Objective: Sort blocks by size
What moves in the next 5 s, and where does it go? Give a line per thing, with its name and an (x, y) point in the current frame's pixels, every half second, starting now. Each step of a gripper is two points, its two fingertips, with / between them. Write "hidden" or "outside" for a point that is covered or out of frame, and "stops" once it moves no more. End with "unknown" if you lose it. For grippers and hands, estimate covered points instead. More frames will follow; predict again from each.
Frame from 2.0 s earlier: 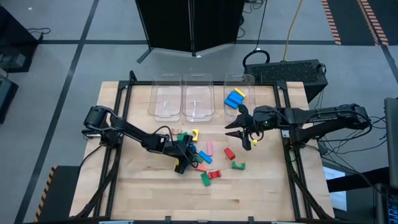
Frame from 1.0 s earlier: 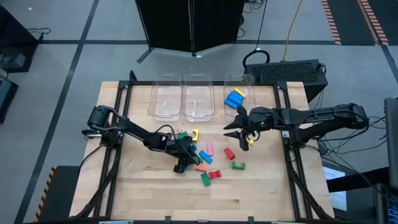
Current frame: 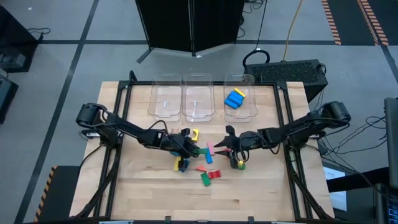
green rectangular block: (201, 151) (202, 149) (204, 147) (205, 147) (206, 144) (210, 138) (217, 128) (236, 103) (235, 101) (235, 103) (235, 106)
robot's left gripper: (199, 149)/(199, 153) (201, 147)/(201, 151) (203, 145)/(203, 149) (204, 144)/(204, 149) (204, 144)/(204, 148) (203, 141)/(203, 148) (195, 136)/(195, 144) (191, 137)/(192, 144) stops
robot's right gripper: (214, 152)/(214, 147) (210, 151)/(210, 145) (210, 152)/(210, 140) (209, 149)/(209, 140) (209, 147)/(209, 142) (210, 146)/(210, 142) (220, 130)/(221, 126) (240, 105)/(242, 102) (236, 103)/(238, 100) stops

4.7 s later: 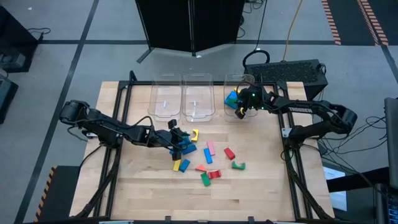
dark blue rectangular block: (189, 149) (189, 149) (189, 149) (189, 149) (189, 149) (190, 155) (190, 156) (190, 156) (194, 155) (201, 153) (208, 150)
robot's left gripper: (190, 135)/(191, 143) (190, 137)/(191, 144) (191, 147)/(191, 155) (197, 147)/(197, 154) (190, 147)/(192, 154) (190, 156)/(191, 164) (190, 153)/(190, 161) (190, 153)/(190, 160) (192, 153)/(192, 157) (201, 154)/(201, 158) (208, 149)/(208, 153)
robot's right gripper: (234, 102)/(236, 99) (233, 101)/(237, 95) (233, 100)/(237, 94) (232, 119)/(234, 112) (231, 123)/(233, 116) (231, 126)/(233, 118) (231, 125)/(232, 118) (230, 126)/(232, 119) (227, 137)/(228, 129) (221, 150)/(220, 141) (218, 151)/(216, 142)

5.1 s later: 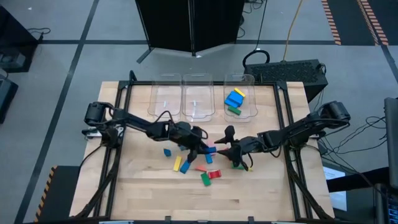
dark blue rectangular block: (209, 150) (210, 147) (210, 147) (212, 143) (214, 139) (229, 110) (235, 100) stops
robot's left gripper: (209, 149)/(209, 152) (210, 146)/(210, 148) (210, 145)/(210, 149) (210, 143)/(209, 147) (209, 141)/(207, 147) (204, 131)/(203, 141) (200, 124)/(201, 135) (196, 125)/(198, 136) (196, 126)/(197, 137) (188, 129)/(189, 140) (187, 137)/(188, 148)
robot's right gripper: (216, 151)/(215, 143) (214, 150)/(213, 146) (213, 148)/(213, 146) (215, 142)/(215, 140) (219, 139)/(219, 137) (232, 112)/(233, 110) (237, 103)/(238, 102) (237, 102)/(238, 101) (234, 101)/(236, 100) (232, 101)/(234, 97) (230, 111)/(231, 107)

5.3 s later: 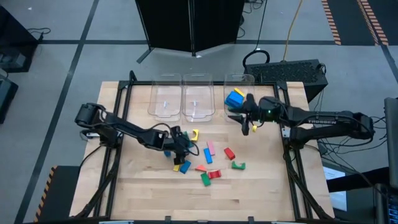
teal blue rectangular block: (187, 146) (186, 148) (186, 151) (186, 152) (190, 150) (200, 147) (204, 144) (205, 142) (206, 142) stops
robot's left gripper: (188, 141)/(189, 151) (188, 146)/(189, 154) (187, 148)/(188, 156) (187, 150)/(187, 156) (190, 147)/(190, 151) (201, 145)/(201, 148) (207, 141)/(207, 145) (208, 142)/(207, 145) (208, 140)/(208, 143) (208, 141)/(208, 144) (210, 136)/(210, 142)
robot's right gripper: (228, 116)/(229, 111) (228, 117)/(229, 112) (228, 117)/(229, 112) (228, 119)/(228, 115) (225, 131)/(224, 126) (219, 144)/(218, 139) (214, 146)/(213, 139) (210, 146)/(209, 139) stops

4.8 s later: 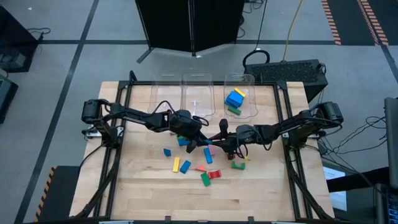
teal blue rectangular block: (206, 141) (208, 137) (226, 113) (235, 100) (236, 95) stops
robot's left gripper: (208, 140)/(208, 143) (208, 132)/(208, 141) (200, 122)/(202, 133) (194, 123)/(197, 133) (191, 129)/(194, 139) (191, 131)/(193, 141) (191, 133)/(193, 143) (193, 139)/(194, 149) (201, 144)/(200, 155) (197, 143)/(197, 153) (179, 155)/(184, 162)
robot's right gripper: (209, 143)/(209, 141) (212, 137)/(212, 135) (231, 116)/(231, 113) (238, 100)/(239, 99) (237, 96)/(239, 95) (238, 97)/(239, 96) (236, 96)/(239, 93) (235, 92)/(239, 88) (234, 105)/(236, 99) (235, 118)/(236, 112) (235, 114)/(237, 108)

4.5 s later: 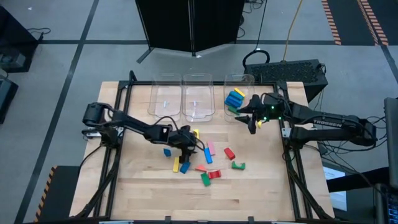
yellow rectangular block: (176, 164) hidden hidden (176, 164) (177, 164) (177, 164) (175, 164) (175, 163) (182, 160) (193, 158) (198, 157)
robot's left gripper: (197, 143)/(197, 153) (179, 155)/(184, 162) (172, 160)/(180, 164) (171, 164)/(178, 168) (174, 164)/(181, 168) (168, 161)/(175, 166) (165, 160)/(169, 163) (167, 160)/(170, 163) (180, 159)/(182, 162) (192, 158)/(193, 162) (197, 157)/(198, 160)
robot's right gripper: (235, 118)/(236, 112) (235, 114)/(237, 108) (235, 114)/(237, 108) (236, 117)/(238, 111) (235, 119)/(237, 113) (236, 119)/(237, 113) (236, 120)/(237, 113) (235, 121)/(237, 115) (224, 135)/(223, 127) (215, 153)/(213, 146) (211, 156)/(209, 149)

